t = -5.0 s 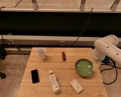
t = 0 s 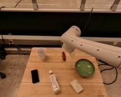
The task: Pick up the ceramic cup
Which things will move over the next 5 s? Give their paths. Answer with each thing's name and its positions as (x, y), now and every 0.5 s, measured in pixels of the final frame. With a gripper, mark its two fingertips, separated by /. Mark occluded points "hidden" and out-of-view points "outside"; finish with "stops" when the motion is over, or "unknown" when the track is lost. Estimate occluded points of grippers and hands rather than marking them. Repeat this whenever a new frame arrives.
robot's right gripper: (72, 58)/(62, 49) (69, 57)/(59, 48) (66, 56)/(56, 48) (63, 55)/(52, 47) (61, 55)/(50, 48) (58, 55)/(47, 48) (56, 55)/(44, 49) (55, 55)/(43, 49) (54, 55)/(42, 50) (53, 55)/(41, 50) (53, 56)/(41, 51)

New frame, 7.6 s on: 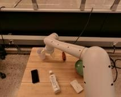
translucent white cup: (42, 54) (42, 54) (42, 54) (42, 53) (42, 52) (43, 51) (43, 49) (44, 48) (44, 47) (44, 47) (44, 46)
robot's right gripper: (53, 59)/(42, 55) (51, 57)/(40, 54) (49, 56)/(42, 55) (46, 56)/(45, 56) (47, 54)/(45, 54) (47, 52)/(46, 52) (48, 51)/(47, 51) (49, 50)/(47, 50) (49, 50)/(48, 50) stops

